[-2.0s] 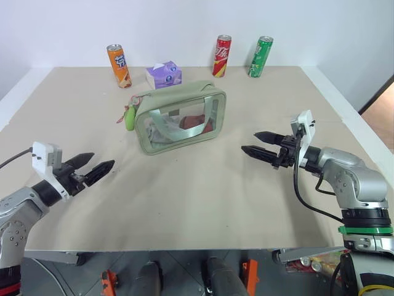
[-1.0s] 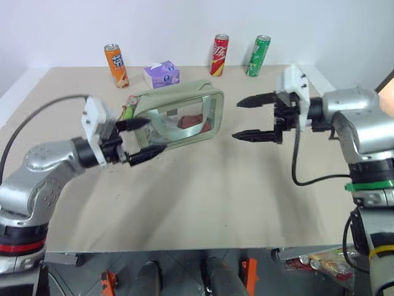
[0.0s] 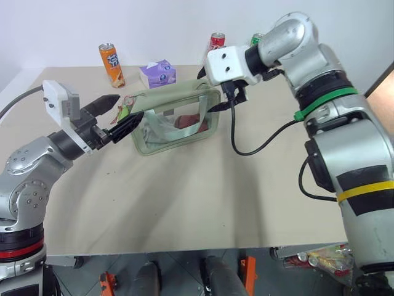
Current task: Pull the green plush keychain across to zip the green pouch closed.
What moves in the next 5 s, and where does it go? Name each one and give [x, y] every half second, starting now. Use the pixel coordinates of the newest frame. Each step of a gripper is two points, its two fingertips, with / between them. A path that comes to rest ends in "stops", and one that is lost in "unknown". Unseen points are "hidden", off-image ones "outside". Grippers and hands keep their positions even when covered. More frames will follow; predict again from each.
green zippered pouch: [175, 117] [177, 117] [178, 118] [179, 118] [186, 117] [190, 118] [186, 129] [173, 143] [165, 143] [161, 143] [159, 142]
green plush keychain: [123, 117] [125, 118] [127, 118] [129, 118] [141, 116] [144, 112] [134, 128] [124, 154] [110, 149] [103, 142] [101, 135]
left gripper: [120, 96]/[144, 112] [117, 98]/[142, 113] [114, 101]/[139, 115] [115, 102]/[140, 117] [109, 106]/[134, 120] [115, 113]/[138, 127] [121, 114]/[144, 127] [121, 111]/[144, 124] [99, 121]/[123, 134] [72, 135]/[96, 147] [68, 140]/[93, 153]
right gripper: [197, 78]/[207, 112] [192, 84]/[198, 113] [187, 90]/[189, 113] [191, 106]/[191, 115] [204, 103]/[203, 112] [210, 101]/[209, 111] [202, 107]/[201, 118] [195, 131]/[193, 141] [182, 129]/[180, 139] [175, 126]/[172, 136] [173, 123]/[170, 133]

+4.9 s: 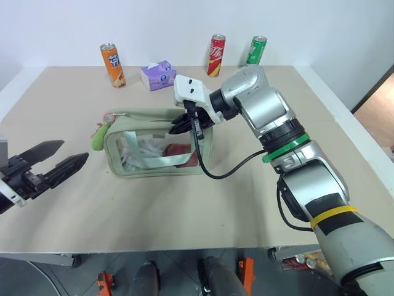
green zippered pouch: [158, 143] [161, 139] [153, 144] [153, 145] [152, 145] [152, 145] [154, 146] [157, 146] [165, 146] [174, 145] [181, 145]
green plush keychain: [100, 137] [104, 129] [92, 144] [94, 145] [90, 147] [91, 147] [91, 152] [95, 156] [103, 151] [113, 144] [121, 139]
left gripper: [65, 141]/[89, 154] [84, 137]/[106, 149] [84, 136]/[106, 148] [84, 136]/[106, 148] [83, 137]/[105, 149] [83, 144]/[105, 157] [97, 143]/[117, 161] [112, 136]/[131, 162] [111, 137]/[129, 160] [105, 140]/[123, 159] [97, 145]/[115, 159]
right gripper: [171, 123]/[168, 133] [180, 120]/[175, 130] [173, 112]/[171, 134] [238, 98]/[234, 117] [216, 124]/[212, 141] [202, 128]/[197, 149] [201, 129]/[195, 147] [204, 133]/[199, 143] [210, 135]/[206, 142] [218, 136]/[213, 142] [223, 136]/[219, 142]

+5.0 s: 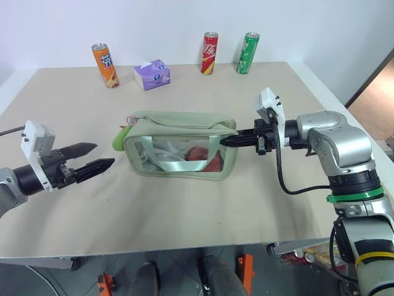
green zippered pouch: [181, 145] [181, 145] [181, 144] [182, 144] [175, 136] [175, 136] [177, 139] [180, 141] [180, 142] [183, 144] [185, 147]
green plush keychain: [121, 139] [121, 138] [122, 136] [121, 134] [109, 113] [110, 112] [116, 118] [122, 123] [139, 98] [180, 103] [223, 125]
left gripper: [97, 145]/[115, 159] [110, 140]/[126, 155] [117, 137]/[132, 149] [123, 140]/[130, 145] [116, 123]/[120, 126] [115, 122]/[119, 125] [119, 126]/[122, 129] [122, 131]/[125, 133] [136, 103]/[140, 106] [175, 101]/[177, 106] [219, 119]/[219, 124]

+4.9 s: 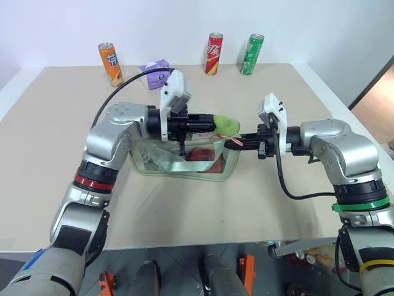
green plush keychain: [225, 126] [214, 118] [175, 91] [183, 107] [188, 120] [188, 119] [188, 118] [188, 118] [188, 119] stops
left gripper: [221, 120]/[222, 125] [209, 113]/[211, 118] [170, 91]/[172, 95] [160, 80]/[168, 91] [131, 79]/[144, 96] [134, 102]/[144, 115] [136, 126]/[144, 134] [139, 147]/[143, 149] [139, 149]/[143, 151] stops
right gripper: [228, 139]/[223, 145] [227, 140]/[222, 146] [225, 139]/[221, 145] [225, 140]/[221, 145] [225, 141]/[220, 146] [224, 140]/[220, 146] [224, 140]/[220, 145] [225, 139]/[220, 145] [225, 138]/[221, 144] [230, 128]/[225, 151] [229, 73]/[220, 98]

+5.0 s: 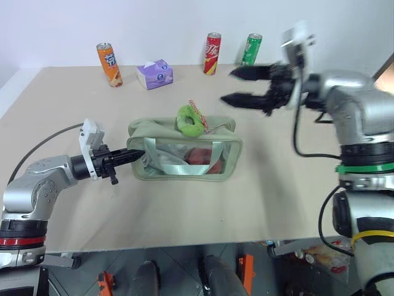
green plush keychain: [191, 121] [191, 122] [192, 124] [194, 117] [197, 116] [197, 117] [198, 113] [202, 110] [234, 111] [254, 141] [252, 166]
right gripper: [229, 73]/[220, 98] [211, 92]/[206, 114] [193, 110]/[192, 129] [197, 112]/[193, 120] [200, 102]/[198, 116] [203, 94]/[199, 117] [200, 98]/[197, 111] [203, 99]/[200, 106] [236, 102]/[233, 108] [257, 135]/[254, 141] [253, 162]/[252, 168]

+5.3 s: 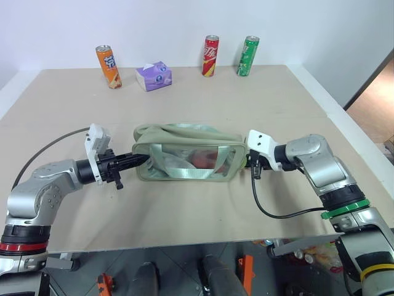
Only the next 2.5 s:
green plush keychain: [249, 160] [259, 133] [267, 133] [251, 152] [241, 159] [239, 162]
left gripper: [147, 154]/[150, 156] [145, 155]/[148, 157] [135, 153]/[145, 162] [132, 149]/[145, 160] [110, 156]/[124, 168] [97, 162]/[113, 175]
right gripper: [247, 157]/[247, 164] [263, 125]/[260, 128] [270, 125]/[266, 129] [263, 131]/[258, 143] [268, 136]/[259, 155] [268, 141]/[259, 162]

